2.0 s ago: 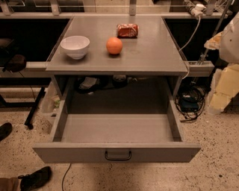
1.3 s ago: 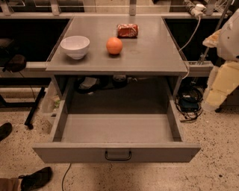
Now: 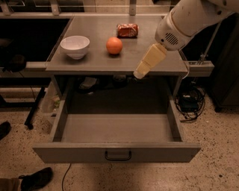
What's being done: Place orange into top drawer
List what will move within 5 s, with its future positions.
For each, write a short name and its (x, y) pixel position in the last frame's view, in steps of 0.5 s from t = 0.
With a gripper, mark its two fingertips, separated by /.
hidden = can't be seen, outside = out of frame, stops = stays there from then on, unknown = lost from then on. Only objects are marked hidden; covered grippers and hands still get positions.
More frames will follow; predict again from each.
orange: (114, 46) (114, 46) (114, 46) (114, 46) (114, 46) (114, 46) (114, 46) (113, 46) (110, 45) (115, 43) (120, 42)
robot gripper: (137, 76)/(157, 35) (134, 75)/(154, 35) (135, 72)/(154, 35) (132, 66)/(150, 35) (124, 62)/(143, 33) (113, 59)/(130, 32) (103, 57)/(121, 32) (100, 56)/(115, 34) (100, 54)/(109, 41) (106, 52)/(114, 40) (112, 50)/(118, 38)

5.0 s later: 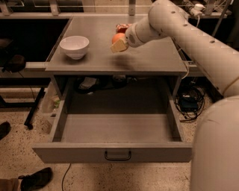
orange: (120, 42) (125, 48) (127, 62) (121, 79) (118, 83) (110, 99) (102, 113) (98, 119) (97, 121) (105, 118) (114, 117)
robot gripper: (112, 50)/(118, 38) (116, 57)/(123, 44) (118, 72)/(125, 58) (111, 89)/(119, 75) (108, 93)/(116, 79) (102, 108)/(109, 95) (95, 123)/(101, 110) (91, 128)/(98, 115) (90, 129)/(97, 117) (95, 129)/(105, 113) (100, 127)/(115, 104)

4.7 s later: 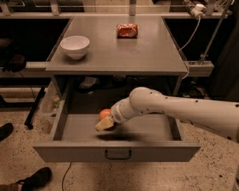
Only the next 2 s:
orange: (107, 117) (118, 116) (126, 116) (134, 119) (144, 127)
robot gripper: (96, 129)/(109, 110) (101, 127)/(118, 101) (111, 120)/(129, 90) (126, 113)/(141, 80) (144, 108)/(155, 71)

